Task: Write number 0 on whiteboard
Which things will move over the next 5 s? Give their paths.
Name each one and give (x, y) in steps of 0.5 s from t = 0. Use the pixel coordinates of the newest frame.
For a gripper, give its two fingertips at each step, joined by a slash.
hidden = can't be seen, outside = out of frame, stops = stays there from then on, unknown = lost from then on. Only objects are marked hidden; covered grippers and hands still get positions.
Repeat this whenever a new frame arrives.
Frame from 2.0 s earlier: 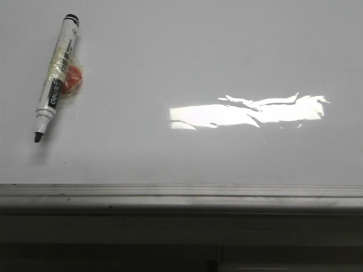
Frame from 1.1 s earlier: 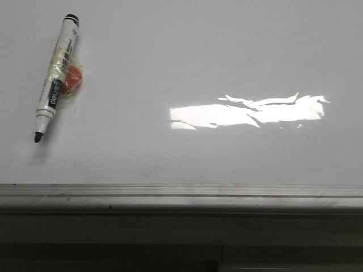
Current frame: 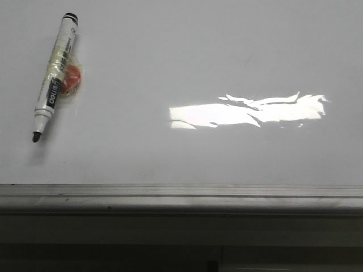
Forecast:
white marker with taped red magnet: (56, 78) (56, 78) (56, 78) (56, 78) (56, 78) (62, 77) (121, 80) (155, 72) (163, 67) (157, 73) (152, 78)
left gripper: outside outside outside (0, 51)/(35, 75) (22, 73)/(63, 96) (44, 96)/(73, 113) (80, 106)/(97, 136) (100, 97)/(113, 138) (105, 91)/(117, 134) (104, 95)/(116, 139) (100, 99)/(112, 142)
right gripper: outside outside outside outside outside outside outside (360, 20)/(344, 3) (256, 46)/(258, 23) (163, 97)/(170, 71) (169, 83)/(167, 67)

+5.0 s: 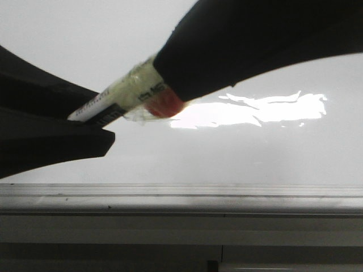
white marker with taped red magnet: (152, 78) (154, 76) (197, 50) (234, 0) (229, 0) (223, 32) (233, 52) (248, 68) (268, 52) (286, 15) (327, 57)
left gripper: (100, 99)/(112, 142) (83, 79)/(93, 146) outside outside outside outside outside outside outside outside outside
right gripper: (169, 83)/(167, 67) (170, 77)/(169, 63) (210, 61)/(208, 48) outside outside (235, 40)/(236, 29) (247, 54)/(247, 43) (262, 71)/(261, 59) (281, 55)/(280, 45) (296, 18)/(298, 9) (344, 64)/(346, 53)

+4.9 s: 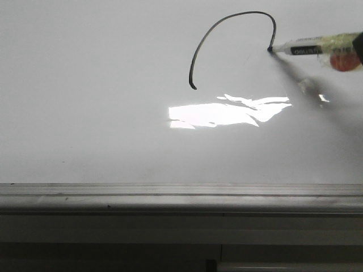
white marker with taped red magnet: (341, 44) (273, 107) (333, 138) (302, 131) (246, 96) (219, 83) (191, 86) (181, 81) (183, 74) (151, 63) (109, 50)
left gripper: outside outside outside outside (124, 67)/(125, 148) (156, 48)/(155, 123) (160, 53)/(157, 117) (161, 61)/(159, 107) (160, 60)/(160, 99) (134, 50)/(137, 85) (101, 39)/(107, 68)
right gripper: (357, 49)/(359, 40) (293, 125)/(296, 109) outside (330, 146)/(327, 113) (283, 109)/(281, 85) (258, 94)/(256, 71) (221, 101)/(222, 79) (211, 97)/(213, 75) outside outside outside

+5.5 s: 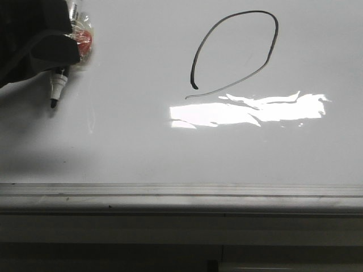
white marker with taped red magnet: (68, 37) (80, 41) (84, 44) (92, 50) (94, 137) (94, 159) stops
left gripper: (69, 27)/(78, 52) (89, 24)/(94, 56) (95, 26)/(99, 58) (102, 33)/(107, 62) (107, 32)/(122, 55) (88, 13)/(72, 32) (73, 0)/(32, 17) outside outside outside outside

